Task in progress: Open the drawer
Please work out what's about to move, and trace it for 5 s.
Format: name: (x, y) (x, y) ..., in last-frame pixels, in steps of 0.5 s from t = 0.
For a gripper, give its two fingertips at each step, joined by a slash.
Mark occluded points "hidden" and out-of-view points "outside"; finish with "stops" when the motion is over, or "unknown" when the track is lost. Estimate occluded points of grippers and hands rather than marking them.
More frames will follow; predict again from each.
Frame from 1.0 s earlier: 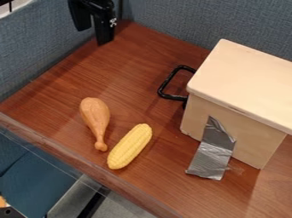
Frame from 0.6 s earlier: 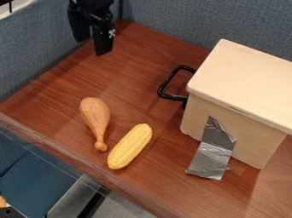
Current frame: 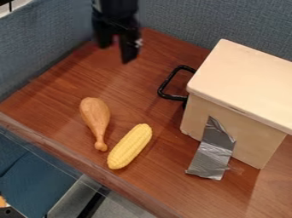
wooden drawer with red front: (228, 104) (228, 104) (228, 104) (228, 104) (228, 104) (227, 104) (226, 103) (211, 98) (196, 92) (181, 86) (175, 83)
black robot gripper: (105, 47)/(128, 61) (126, 53)/(150, 67) (135, 61)/(160, 73) (143, 66)/(169, 77) (149, 73)/(174, 85) (153, 83)/(171, 91) (162, 87)/(169, 91) (146, 79)/(154, 82) (131, 70)/(138, 74) (116, 63)/(123, 67) (111, 60)/(119, 64)

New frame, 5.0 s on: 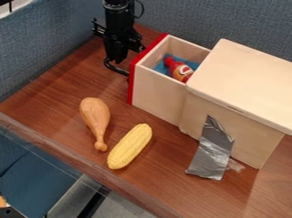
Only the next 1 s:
black robot gripper: (111, 60)/(119, 64) (105, 57)/(115, 61) (99, 52)/(117, 60)

